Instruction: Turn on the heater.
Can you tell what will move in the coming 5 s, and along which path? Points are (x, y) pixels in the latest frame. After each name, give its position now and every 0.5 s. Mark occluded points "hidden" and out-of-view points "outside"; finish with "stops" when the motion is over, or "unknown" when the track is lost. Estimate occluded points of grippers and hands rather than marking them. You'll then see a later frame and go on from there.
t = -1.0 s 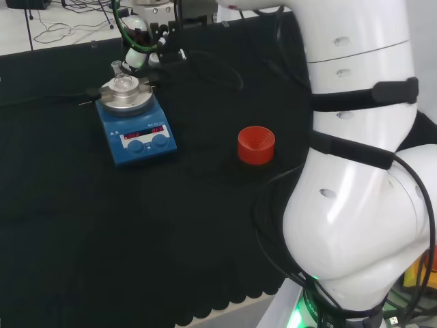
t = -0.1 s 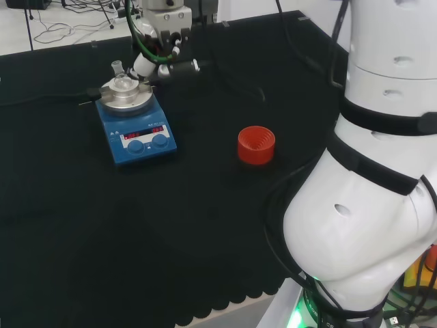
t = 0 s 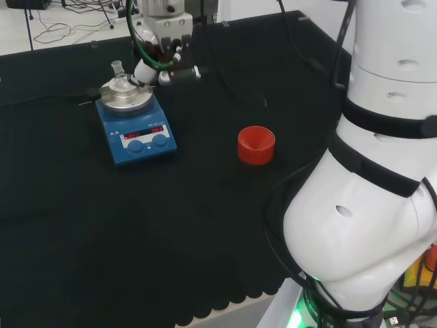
robot's hand: (138, 73) (144, 106) (148, 122) (155, 130) (152, 136) (148, 140) (151, 142) (153, 142) stops

